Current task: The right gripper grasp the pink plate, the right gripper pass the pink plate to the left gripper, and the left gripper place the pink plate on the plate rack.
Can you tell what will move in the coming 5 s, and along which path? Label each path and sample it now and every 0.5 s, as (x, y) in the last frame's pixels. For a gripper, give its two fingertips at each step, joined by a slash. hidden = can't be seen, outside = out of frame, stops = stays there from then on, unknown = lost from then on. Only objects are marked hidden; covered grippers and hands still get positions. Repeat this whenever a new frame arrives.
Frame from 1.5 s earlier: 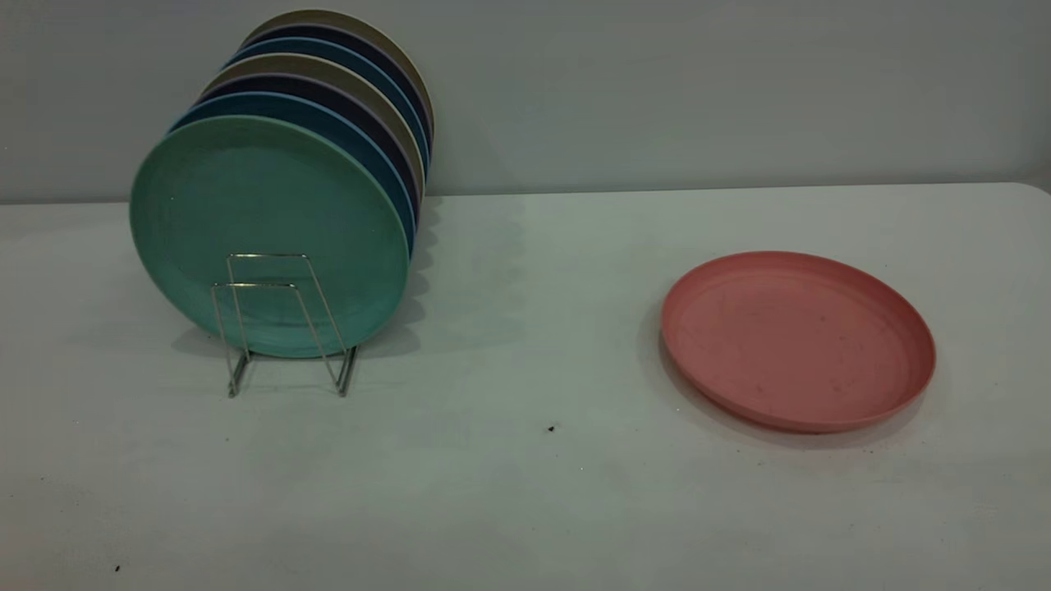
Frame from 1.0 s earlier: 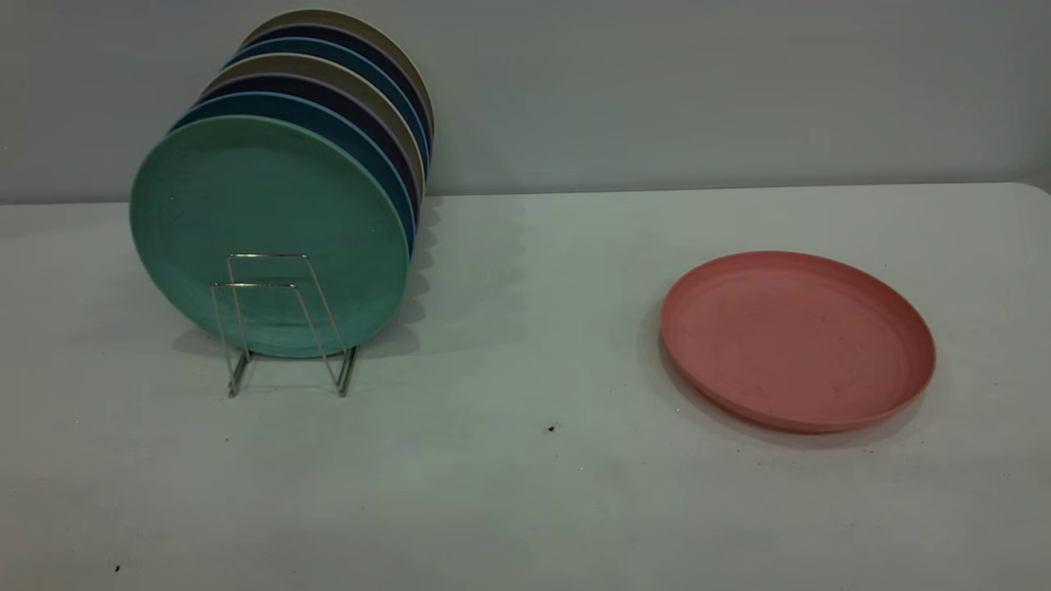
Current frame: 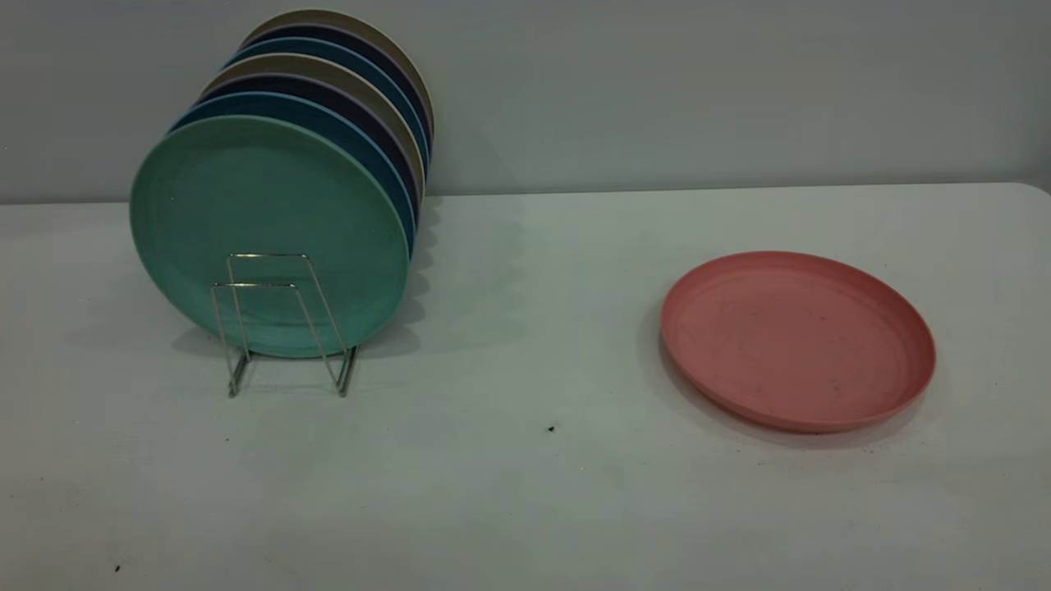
pink plate: (798, 340) (798, 340) (798, 340) (798, 340) (798, 340) (798, 340) (798, 340) (752, 347) (692, 357) (631, 367) (548, 342)
robot's left gripper: outside outside outside outside outside outside outside outside outside/(9, 139) (168, 264)/(207, 247) (294, 258)/(323, 233)
robot's right gripper: outside outside outside (1001, 198)/outside (950, 293)/(987, 312) (928, 319)/(962, 337) (900, 342)/(929, 363) (904, 360)/(906, 361) (842, 335)/(843, 336) (742, 357)/(743, 357) (668, 328)/(669, 328)

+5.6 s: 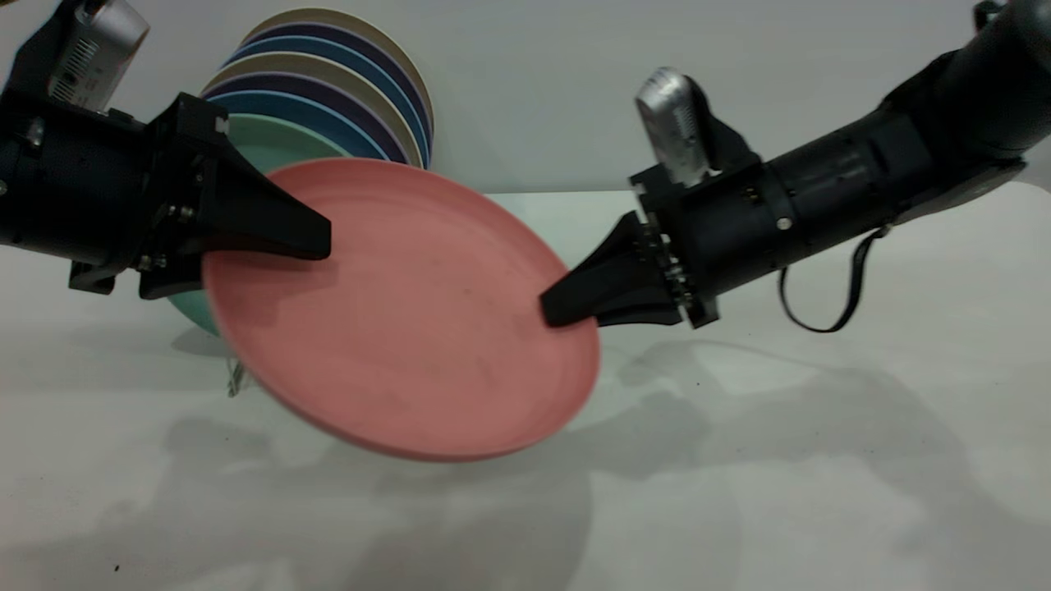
pink plate: (401, 309) (371, 320) (343, 334) (254, 274) (200, 192) (182, 123) (179, 108) (185, 124) (202, 176) (211, 208) (231, 233)
robot's left gripper: (297, 265)/(325, 241) (299, 258)/(309, 250) (280, 269)/(290, 268) (267, 180)/(268, 190) (211, 58)/(207, 72) (211, 10)/(207, 26) outside/(203, 5) (220, 30)/(216, 45) (237, 88)/(234, 102) (245, 118)/(242, 132) (249, 113)/(240, 151)
robot's right gripper: (547, 312)/(548, 313) (529, 271)/(541, 291) (656, 167)/(681, 222) (814, 327)/(833, 339) (834, 339)/(849, 346) stops

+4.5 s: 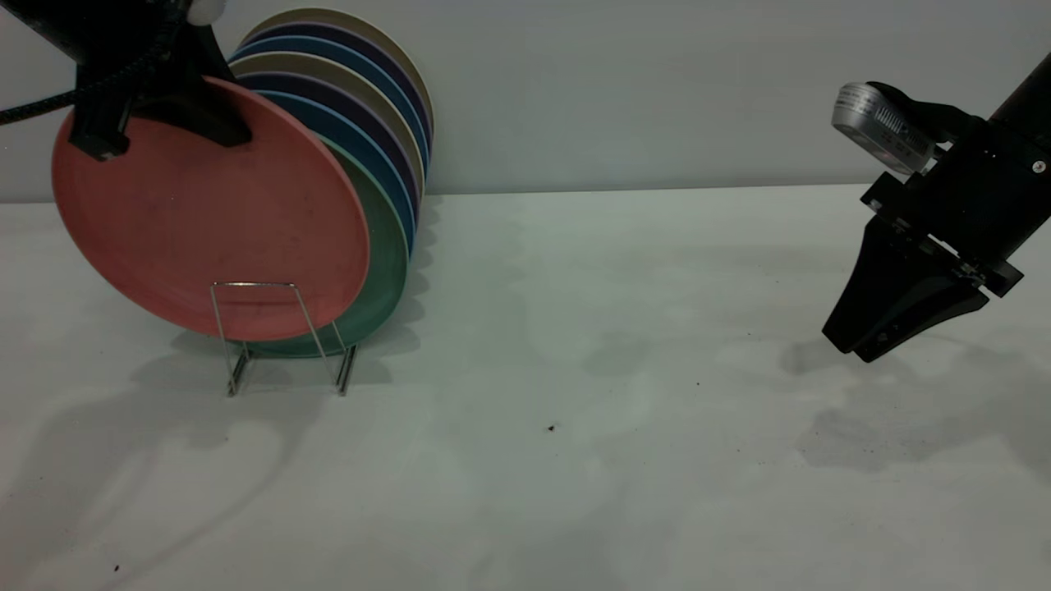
pink plate: (210, 207) (230, 232) (250, 257) stops
robot's left gripper: (245, 118)/(242, 132) (249, 113)/(240, 150) (228, 53)/(224, 107) outside/(53, 2) outside outside outside outside outside outside outside
robot's right gripper: (834, 339)/(852, 347) (836, 340)/(854, 348) (836, 340)/(854, 348) (1008, 255)/(1039, 252) outside outside outside outside outside outside outside

